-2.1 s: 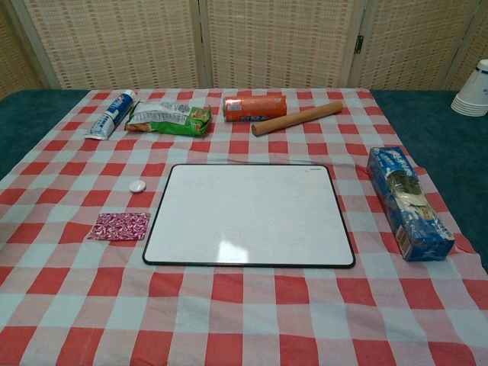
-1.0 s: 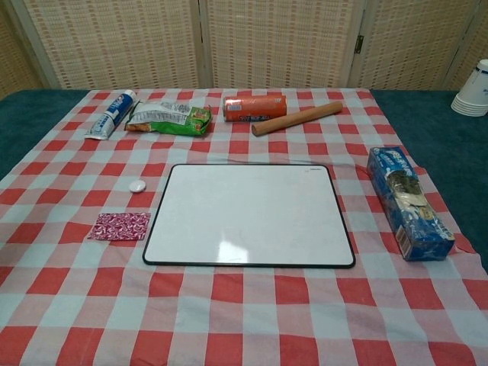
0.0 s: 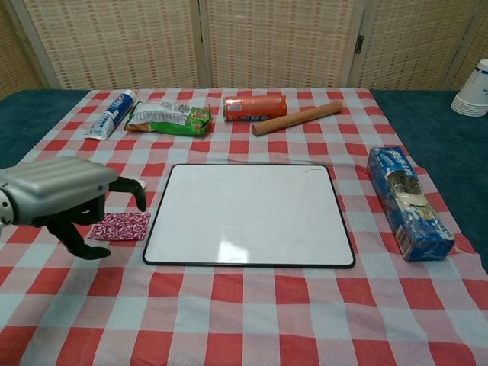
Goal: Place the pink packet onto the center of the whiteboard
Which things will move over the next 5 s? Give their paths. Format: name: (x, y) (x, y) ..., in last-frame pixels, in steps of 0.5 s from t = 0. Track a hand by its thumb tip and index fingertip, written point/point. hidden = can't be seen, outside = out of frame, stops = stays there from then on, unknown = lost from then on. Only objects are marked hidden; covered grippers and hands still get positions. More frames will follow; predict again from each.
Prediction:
pink patterned packet: (120, 226) (120, 226) (120, 226) (120, 226) (120, 226) (120, 226) (120, 226) (120, 226) (119, 228) (131, 222) (180, 206)
robot hand: (108, 252)/(143, 210) (111, 242)/(140, 202) (101, 233)/(121, 193) (114, 238)/(132, 197) (118, 241)/(134, 202) (119, 243)/(134, 205) (118, 248)/(133, 209) (118, 245)/(131, 212) (118, 244)/(129, 213) (128, 237)/(139, 207) (175, 222)/(187, 192)

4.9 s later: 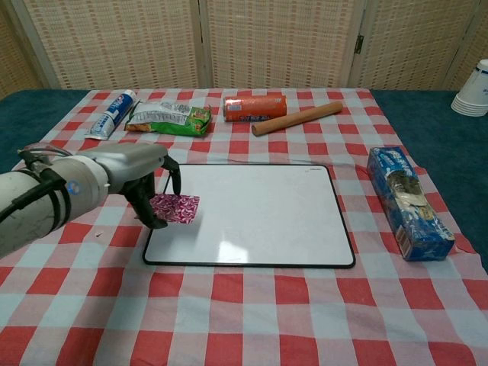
pink patterned packet: (169, 208) (220, 198) (236, 202) (242, 207) stops
white round magnet: hidden hidden hidden hidden (137, 186) (137, 186) (137, 186) (137, 186) (137, 186) (138, 185) (151, 178)
robot hand: (165, 224)/(177, 194) (218, 213)/(227, 185) (233, 214)/(240, 183) (216, 210)/(224, 178) (163, 194)/(171, 171) (141, 191)/(148, 173) (140, 193)/(145, 177) (136, 194)/(142, 179) (136, 193)/(140, 179) (136, 192)/(140, 178) (149, 185)/(153, 171)

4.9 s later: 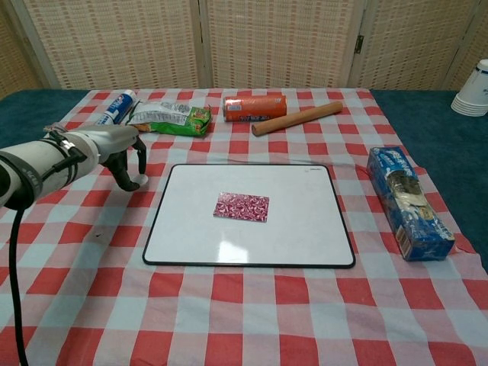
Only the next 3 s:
white round magnet: (140, 180) (195, 176) (246, 193) (256, 196) (253, 203) stops
robot hand: (138, 186)/(142, 173) (193, 184)/(198, 169) (242, 202)/(248, 185) (252, 204)/(257, 188) (249, 206)/(255, 185) (232, 184)/(237, 163) (201, 144)/(201, 130)

